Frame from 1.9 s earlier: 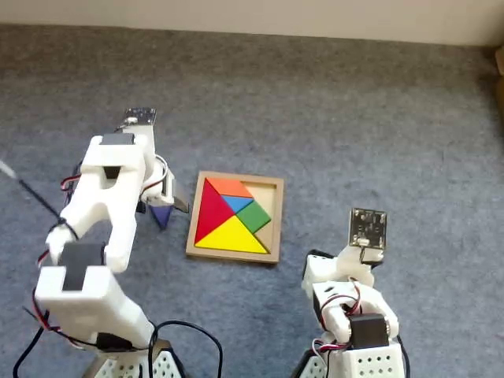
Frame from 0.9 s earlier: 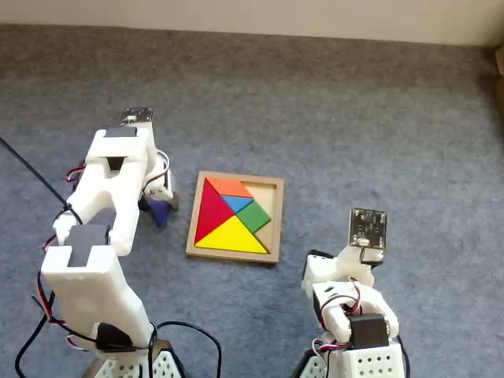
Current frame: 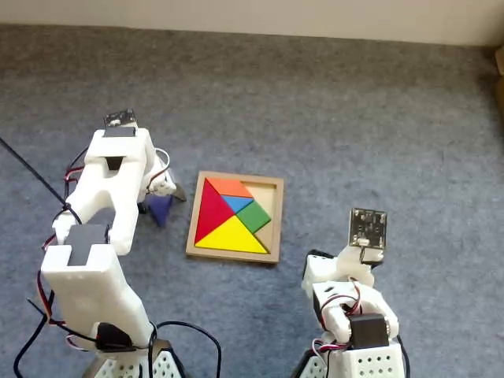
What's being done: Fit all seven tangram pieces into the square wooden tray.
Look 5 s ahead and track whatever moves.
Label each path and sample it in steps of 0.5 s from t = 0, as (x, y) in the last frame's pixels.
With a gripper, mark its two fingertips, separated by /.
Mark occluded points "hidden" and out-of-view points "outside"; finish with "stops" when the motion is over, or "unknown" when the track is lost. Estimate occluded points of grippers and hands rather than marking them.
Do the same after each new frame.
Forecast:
purple triangle tangram piece: (158, 206) (158, 206) (159, 205) (162, 205) (166, 205) (166, 205) (166, 205) (169, 202) (163, 203) (177, 201) (217, 199)
left gripper: (144, 213)/(186, 200) (147, 210)/(178, 202) (148, 210)/(179, 202) (152, 209)/(182, 202) (173, 198)/(204, 195) (147, 201)/(191, 194) (150, 214)/(193, 205) (160, 207)/(191, 205) (153, 207)/(183, 205) (167, 201)/(198, 200) (208, 195)/(239, 196)

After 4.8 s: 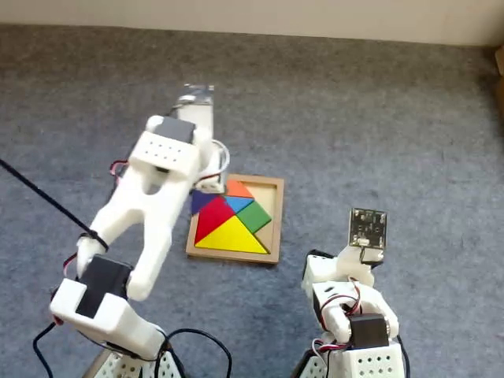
purple triangle tangram piece: (201, 197) (235, 201) (244, 198) (260, 196) (264, 195) stops
left gripper: (192, 193)/(223, 194) (227, 198)/(258, 199) (235, 197)/(266, 196) (238, 196)/(271, 191) (230, 199)/(259, 200) (211, 207)/(236, 213) (166, 232)/(188, 234) (121, 256)/(139, 255) (123, 271)/(141, 269) (125, 279)/(143, 279) (126, 288)/(143, 291)

